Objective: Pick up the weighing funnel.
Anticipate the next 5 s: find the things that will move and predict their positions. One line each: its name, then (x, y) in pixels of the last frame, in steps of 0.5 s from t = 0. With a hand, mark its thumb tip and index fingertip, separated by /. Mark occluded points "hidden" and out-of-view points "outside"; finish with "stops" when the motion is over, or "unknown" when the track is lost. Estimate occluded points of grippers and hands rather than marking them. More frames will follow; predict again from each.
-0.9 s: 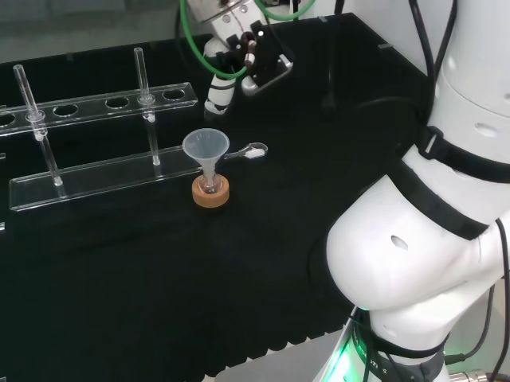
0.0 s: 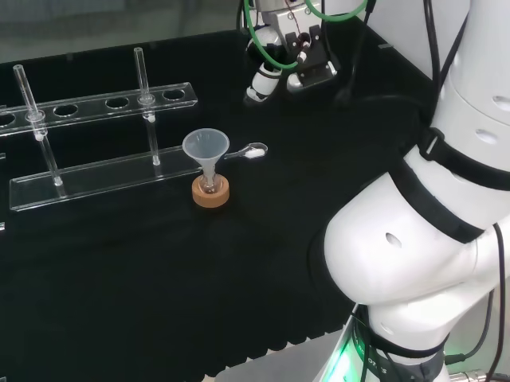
white robot hand: (249, 103)/(264, 82) (255, 120)/(268, 101) (260, 138)/(273, 120) (261, 148)/(273, 130) (259, 152)/(270, 135) (257, 157)/(267, 140) (256, 160)/(265, 144) (255, 162)/(263, 145) stops

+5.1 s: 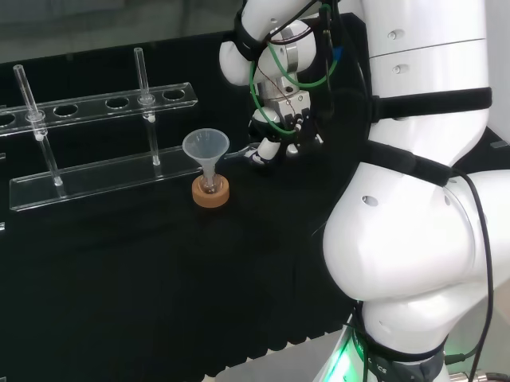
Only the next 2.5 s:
glass weighing funnel with white powder: (247, 152) (247, 152) (251, 147) (254, 143) (261, 133) (269, 123)
white robot hand: (253, 163)/(260, 147) (253, 163)/(260, 147) (258, 158)/(264, 143) (263, 152)/(268, 138) (271, 143)/(276, 129) (280, 134)/(284, 119)

